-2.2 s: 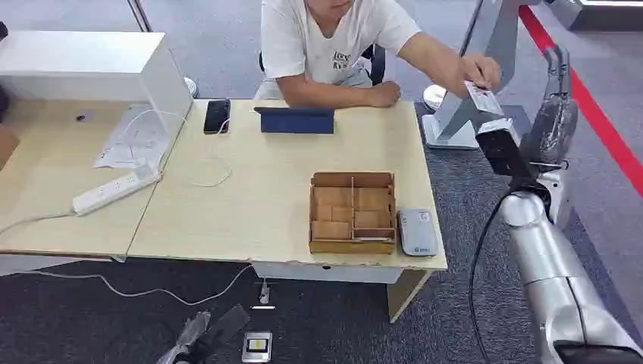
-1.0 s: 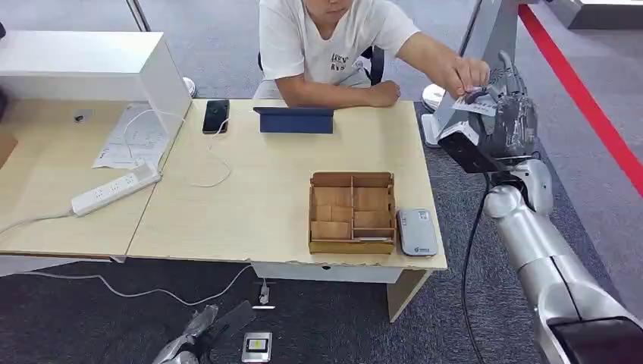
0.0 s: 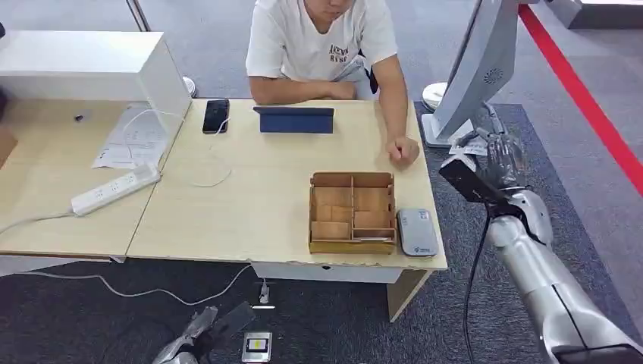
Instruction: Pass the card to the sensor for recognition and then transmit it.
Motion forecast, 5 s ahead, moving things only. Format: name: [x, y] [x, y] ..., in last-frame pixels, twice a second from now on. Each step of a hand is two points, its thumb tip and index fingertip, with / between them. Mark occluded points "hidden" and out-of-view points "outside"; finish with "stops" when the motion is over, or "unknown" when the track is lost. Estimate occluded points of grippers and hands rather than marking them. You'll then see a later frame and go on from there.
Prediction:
white ID card: [470, 147] [462, 190] [449, 202] [446, 204] [447, 211] [450, 222] [442, 226] [435, 230] [430, 233] [428, 233] [452, 201]
right robot hand: [469, 152]/[458, 144] [461, 196]/[450, 188] [449, 208]/[438, 200] [447, 210]/[436, 202] [448, 217]/[438, 210] [452, 228]/[443, 221] [445, 233]/[436, 226] [438, 237]/[429, 231] [434, 242]/[424, 236] [432, 242]/[422, 237] [453, 207]/[442, 202]
human hand on the right: [395, 156]/[404, 158] [393, 163]/[399, 167] [391, 167]/[397, 172] [390, 167]/[397, 171] [390, 167]/[396, 171] [390, 167]/[396, 171] [390, 167]/[396, 171] [390, 168]/[396, 171] [397, 158]/[406, 162] [400, 143]/[410, 148] [408, 128]/[417, 133]

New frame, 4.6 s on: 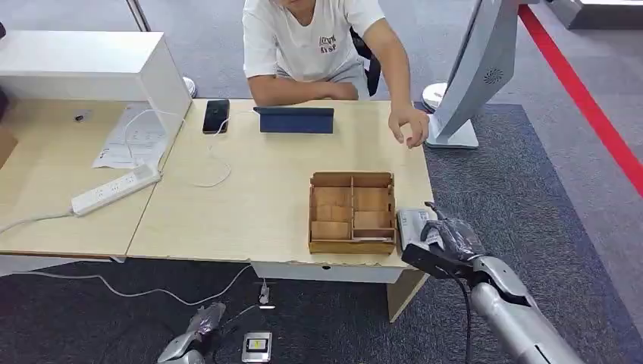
white ID card: [428, 233] [457, 192] [472, 139] [446, 103] [421, 98] [412, 97] [403, 115] [398, 130] [395, 143] stops
right robot hand: [432, 241]/[422, 237] [458, 199]/[447, 193] [470, 145]/[459, 136] [445, 109]/[434, 100] [422, 103]/[413, 95] [419, 106]/[408, 87] [414, 120]/[407, 75] [406, 149]/[414, 101] [397, 181]/[422, 137] [408, 217]/[429, 159] [419, 244]/[443, 180]
left robot hand: [229, 324]/[223, 305] [233, 323]/[227, 304] [238, 322]/[232, 302] [244, 318]/[239, 299] [247, 317]/[243, 298] [250, 314]/[246, 296] [253, 311]/[249, 293] [249, 313]/[244, 294] [242, 316]/[236, 297] [231, 316]/[225, 297] [208, 354]/[199, 335]
human hand on the right: [400, 140]/[411, 145] [411, 125]/[418, 130] [423, 104]/[432, 104] [412, 96]/[425, 91] [402, 98]/[414, 92] [396, 98]/[407, 94] [397, 111]/[405, 115] [406, 123]/[416, 129] [417, 134]/[429, 140] [420, 163]/[432, 179] [418, 168]/[430, 177]

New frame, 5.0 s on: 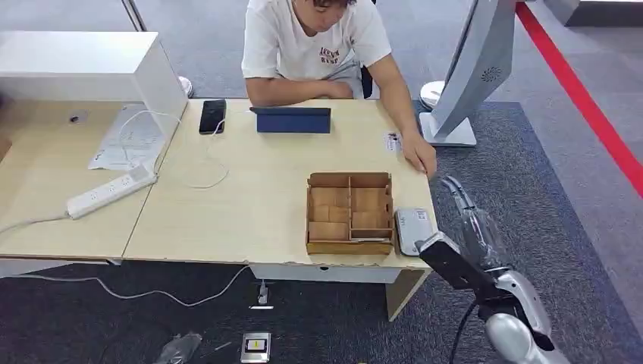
right robot hand: [419, 244]/[443, 180] [408, 244]/[422, 181] [396, 244]/[401, 183] [385, 244]/[380, 184] [380, 250]/[374, 190] [375, 255]/[368, 196] [375, 256]/[372, 199] [376, 258]/[376, 201] stops
left robot hand: [208, 354]/[199, 335] [200, 357]/[191, 342] [192, 361]/[182, 348] [184, 362]/[174, 355] [186, 362]/[176, 353] [188, 362]/[179, 352] [189, 362]/[180, 350] [191, 362]/[182, 348] [192, 362]/[183, 346] stops

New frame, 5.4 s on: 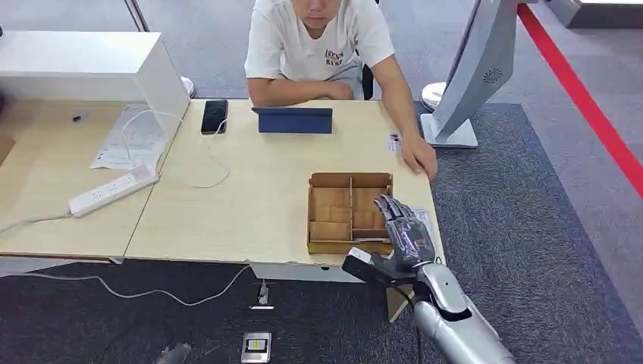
orange printed card: [373, 239] [373, 236] [373, 235] [389, 206] [397, 168] [394, 104] [394, 112] [390, 119] [371, 113] [344, 102] [317, 91]
right robot hand: [373, 254]/[375, 200] [378, 241]/[376, 230] [382, 237]/[378, 227] [400, 203]/[392, 194] [410, 160]/[398, 155] [405, 96]/[394, 92] [405, 105]/[395, 99] [412, 108]/[403, 75] outside outside outside
left robot hand: [197, 362]/[189, 345] [197, 362]/[189, 345] [198, 362]/[190, 343] [201, 362]/[193, 344] [206, 359]/[198, 339] [215, 346]/[209, 327] [214, 340]/[208, 322] [212, 340]/[205, 321] outside outside outside
human hand on the right: [417, 170]/[431, 179] [417, 170]/[431, 179] [417, 170]/[431, 178] [414, 165]/[431, 176] [390, 133]/[409, 140] [377, 97]/[396, 96] [383, 106]/[395, 109] [383, 114]/[392, 118] [378, 124]/[388, 128] [370, 137]/[384, 143] [361, 151]/[381, 158]
human hand on the left: [346, 85]/[353, 96] [346, 85]/[353, 96] [346, 85]/[353, 96] [346, 85]/[353, 96] [346, 85]/[353, 96] [346, 85]/[353, 96] [346, 85]/[353, 96] [346, 85]/[353, 96] [337, 83]/[343, 93] [322, 79]/[326, 88] [307, 74]/[310, 83]

